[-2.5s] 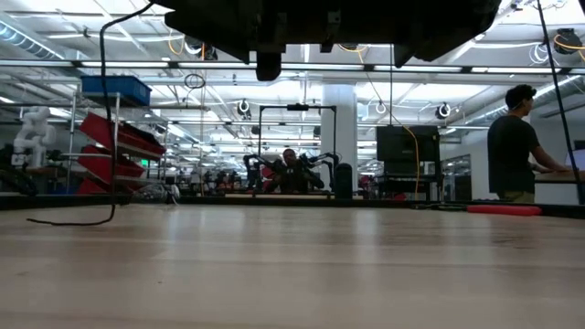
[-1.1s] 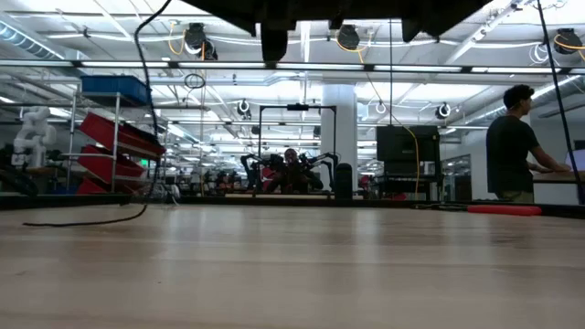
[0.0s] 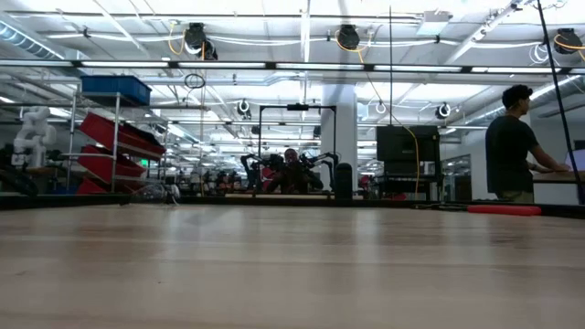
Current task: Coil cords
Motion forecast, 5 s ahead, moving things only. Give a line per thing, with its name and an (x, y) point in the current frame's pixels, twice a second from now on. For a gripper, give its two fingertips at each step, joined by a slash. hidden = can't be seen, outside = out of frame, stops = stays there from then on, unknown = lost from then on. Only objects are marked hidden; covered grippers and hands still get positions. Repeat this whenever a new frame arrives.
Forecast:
black cord: hidden hidden hidden (352, 151) (327, 98) (303, 45) (298, 7) hidden (411, 129) (282, 185) (277, 175)
robot's right gripper: outside outside outside (282, 22)/(282, 22) outside outside outside outside outside outside/(318, 7) outside/(226, 3)

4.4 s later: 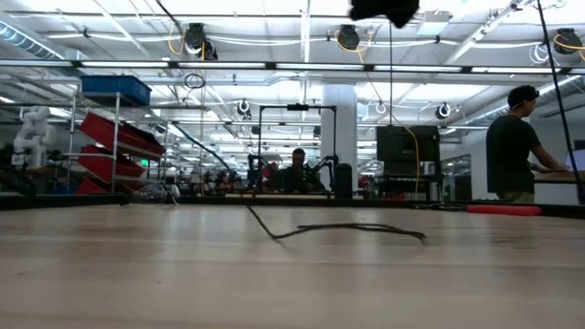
black cord: (283, 187) (279, 175) (271, 174) (267, 174) (265, 174) (263, 175) (268, 176) (299, 178) (318, 178) (355, 171) (279, 175)
robot's right gripper: (352, 9)/(349, 17) outside outside/(212, 8) outside outside outside outside outside outside outside (308, 14)/(307, 18)

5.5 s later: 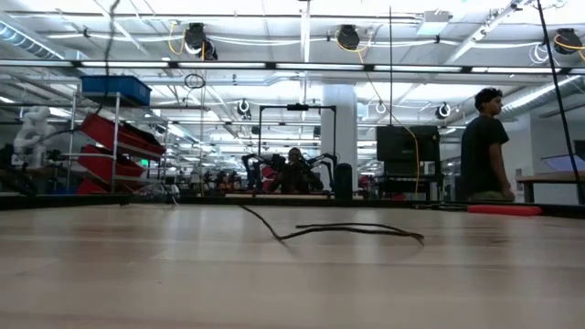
black cord: (203, 178) (194, 179) (186, 180) (179, 179) (177, 177) (176, 176) (176, 176) (177, 176) (185, 183) (192, 179) (221, 164)

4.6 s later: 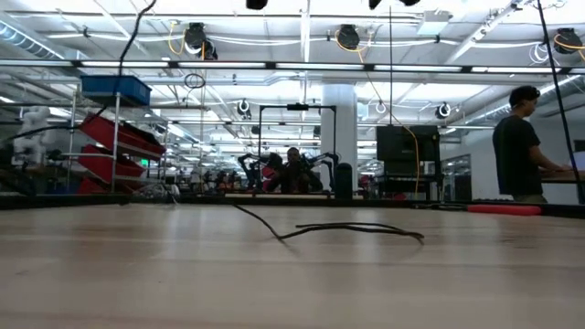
black cord: (194, 177) (228, 160) (242, 163) (242, 180) (258, 177) (278, 169) (298, 164) (317, 170) (335, 176) (321, 180) (286, 182)

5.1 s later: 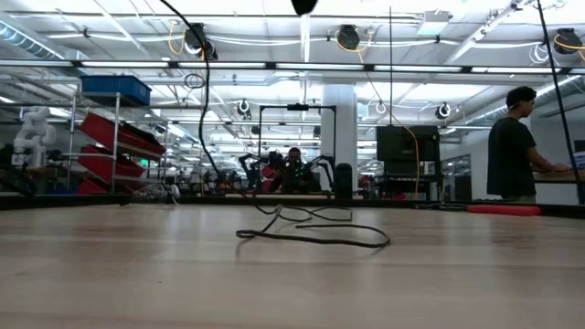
black cord: (279, 183) (272, 185) (272, 185) (296, 186) (314, 187) (336, 189) (348, 191) (344, 192) (251, 183) (248, 183) (246, 184)

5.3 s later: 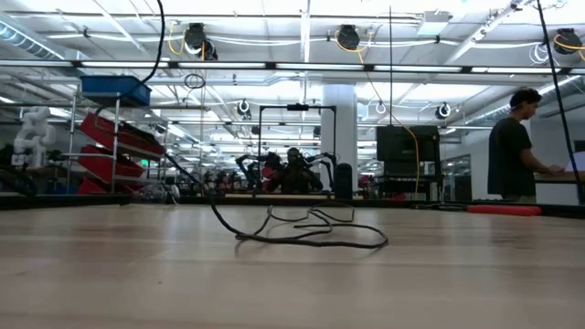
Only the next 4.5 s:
black cord: (245, 185) (262, 186) (278, 187) (292, 187) (302, 187) (310, 182) (314, 179) (311, 182) (317, 186) (359, 192)

